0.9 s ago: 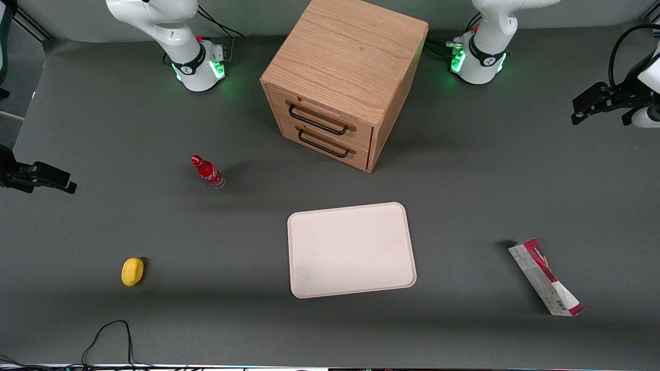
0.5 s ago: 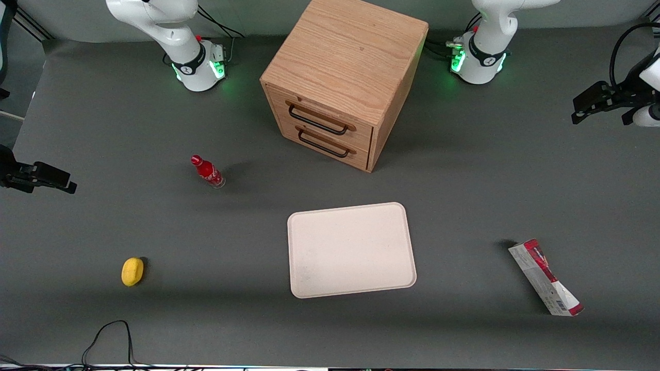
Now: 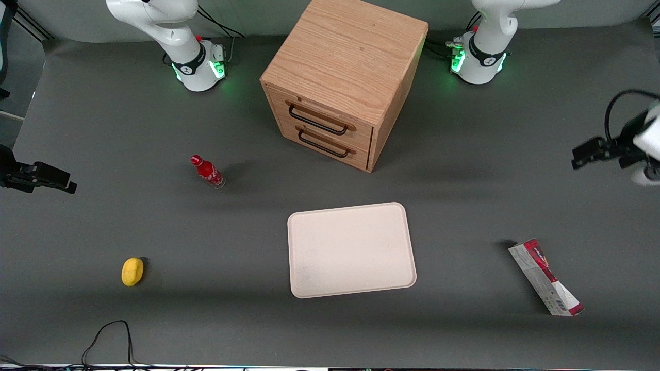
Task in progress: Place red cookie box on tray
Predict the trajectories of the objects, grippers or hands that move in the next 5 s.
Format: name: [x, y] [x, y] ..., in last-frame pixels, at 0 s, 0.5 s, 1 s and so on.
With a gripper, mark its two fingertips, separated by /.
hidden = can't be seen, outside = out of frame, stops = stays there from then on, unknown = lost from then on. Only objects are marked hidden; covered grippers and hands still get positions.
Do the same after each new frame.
red cookie box: [544, 277] [544, 277] [544, 277] [544, 272] [544, 267] [543, 260] [473, 238] [410, 230] [406, 235] [402, 239] [399, 243]
right gripper: [573, 167]/[573, 159] [572, 250]/[570, 244] [541, 282]/[552, 275] [540, 276]/[551, 270] [539, 270]/[550, 265] [535, 260]/[549, 257] [462, 235]/[479, 236] [402, 230]/[417, 230] [398, 235]/[413, 235] [394, 240]/[410, 239] [391, 244]/[406, 242]

